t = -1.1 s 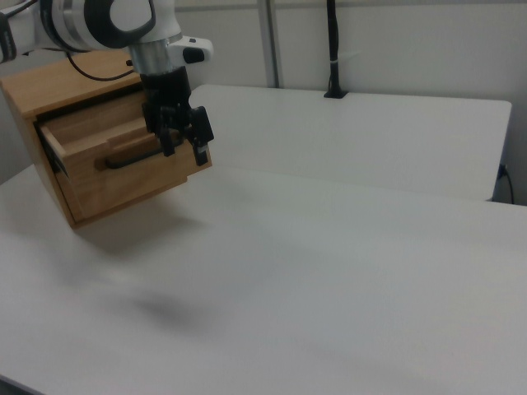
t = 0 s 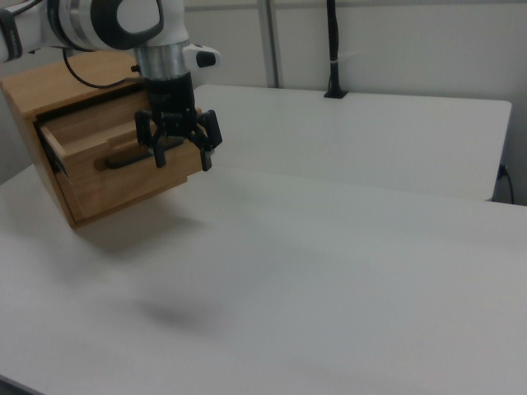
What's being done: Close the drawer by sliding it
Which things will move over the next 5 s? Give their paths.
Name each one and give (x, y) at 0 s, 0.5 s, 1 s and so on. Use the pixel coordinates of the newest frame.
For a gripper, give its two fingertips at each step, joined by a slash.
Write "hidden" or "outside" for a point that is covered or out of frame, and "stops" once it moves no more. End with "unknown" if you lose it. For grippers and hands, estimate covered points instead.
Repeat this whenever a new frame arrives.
wooden drawer with black handle: (128, 151) (128, 151) (128, 151) (126, 149) (122, 143) (117, 137) (112, 132) (106, 126) (103, 124) stops
gripper: (206, 171)/(164, 168) (204, 168)/(159, 176) (174, 174)/(163, 178) (155, 182)/(155, 182) (155, 170)/(155, 170) (140, 154)/(140, 154) (120, 147)/(120, 147) (121, 139)/(120, 139) (116, 138)/(116, 138) (116, 133)/(116, 133) (133, 133)/(128, 133)

